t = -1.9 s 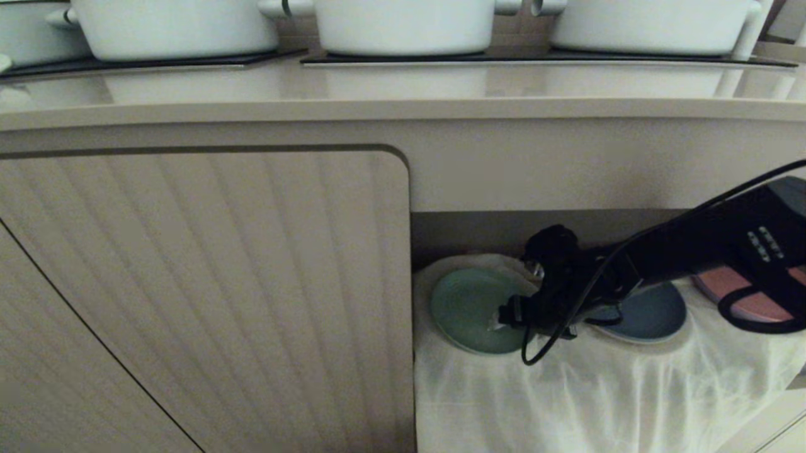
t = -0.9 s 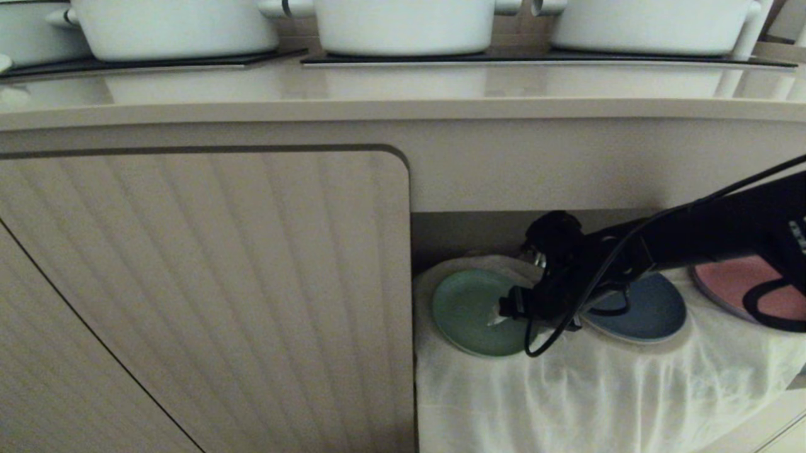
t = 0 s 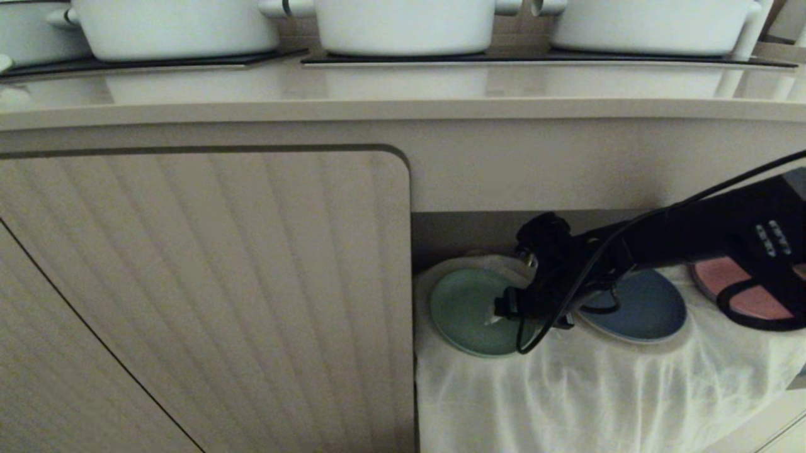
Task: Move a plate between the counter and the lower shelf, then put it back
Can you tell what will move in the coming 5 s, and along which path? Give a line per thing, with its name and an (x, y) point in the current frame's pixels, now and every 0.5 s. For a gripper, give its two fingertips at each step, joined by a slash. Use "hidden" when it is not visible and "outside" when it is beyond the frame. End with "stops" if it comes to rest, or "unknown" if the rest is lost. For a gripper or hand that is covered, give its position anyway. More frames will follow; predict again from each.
green plate: (482, 311) (482, 311) (481, 311) (480, 311) (481, 310) (472, 308) (462, 306) (466, 308) (471, 316) (478, 328) (484, 349)
robot's right gripper: (490, 322)/(541, 330) (488, 316)/(539, 324) (489, 317)/(541, 325) (488, 317)/(539, 324) (487, 318)/(537, 325) (500, 317)/(526, 321) (511, 319)/(514, 319) (515, 324)/(518, 324) (522, 330)/(526, 330) (530, 335)/(533, 336) (539, 343)/(542, 343)

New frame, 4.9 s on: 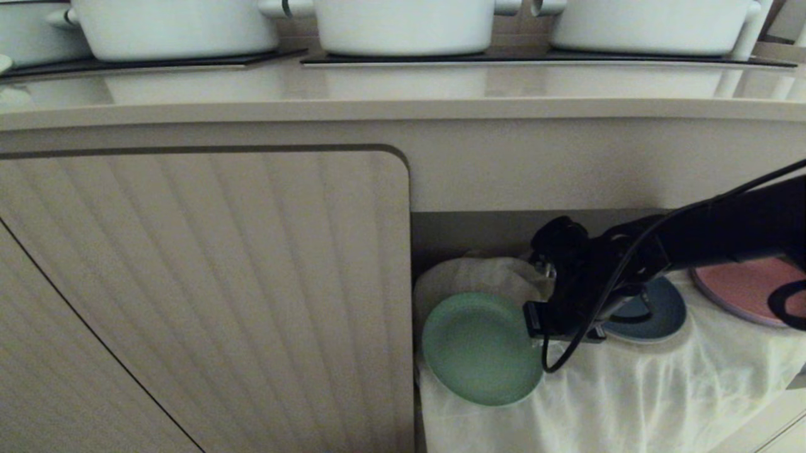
green plate: (484, 349) (484, 349) (489, 352) (494, 356) (500, 358) (506, 358) (514, 364) (526, 374) (545, 389) (567, 397) (587, 418)
robot's right gripper: (538, 343)/(541, 344) (539, 342)/(542, 342) (544, 346)/(547, 346) (552, 348)/(555, 348) (559, 350)/(562, 350) (566, 350)/(569, 350) (576, 356)/(580, 356) (590, 366)/(593, 366) (615, 387)/(619, 388) (641, 398)/(645, 399) (663, 422)/(667, 423)

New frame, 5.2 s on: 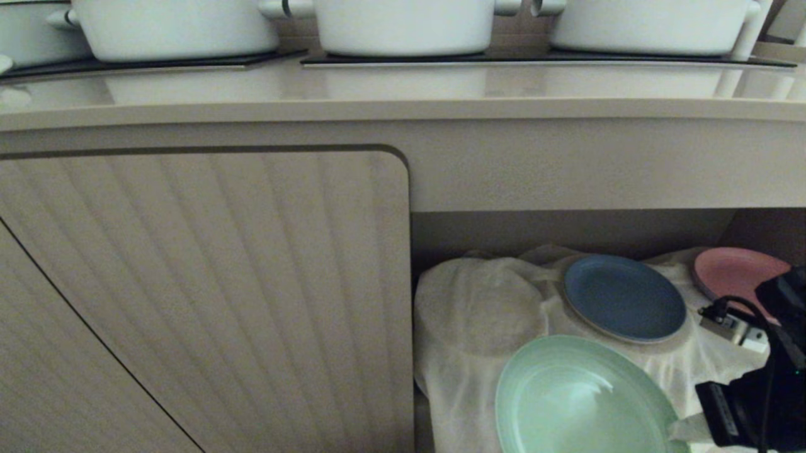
green plate: (594, 428) (605, 441) (615, 452) (615, 452) (616, 452) (615, 451) (614, 451) (615, 451) (620, 451) stops
robot's right gripper: (673, 434)/(677, 435) outside outside outside outside outside outside outside outside outside outside

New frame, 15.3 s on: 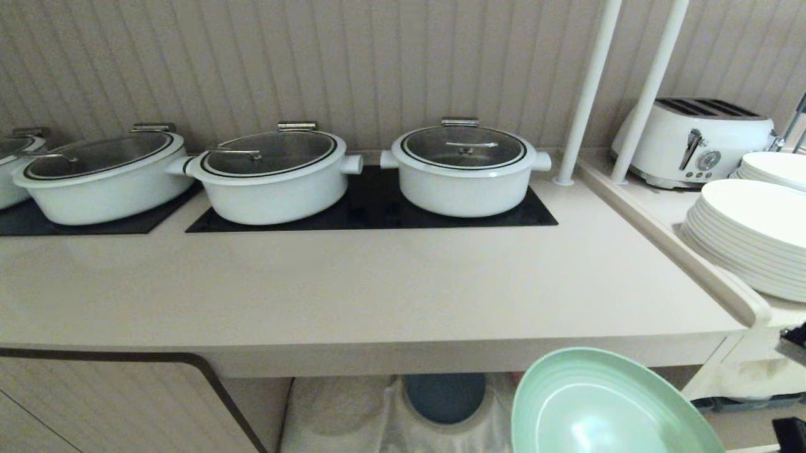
green plate: (621, 447) (609, 422) (589, 386) (554, 343) (513, 305) (476, 290) (460, 293) (455, 291) (452, 291) stops
robot's right gripper: outside (698, 431)/(702, 432) (667, 384)/(671, 385) (625, 334)/(629, 335) (579, 298)/(582, 299) (538, 283)/(541, 284) (520, 287)/(523, 288) (513, 284)/(515, 285) (510, 286)/(512, 287) (505, 284)/(508, 284) (502, 282)/(504, 283)

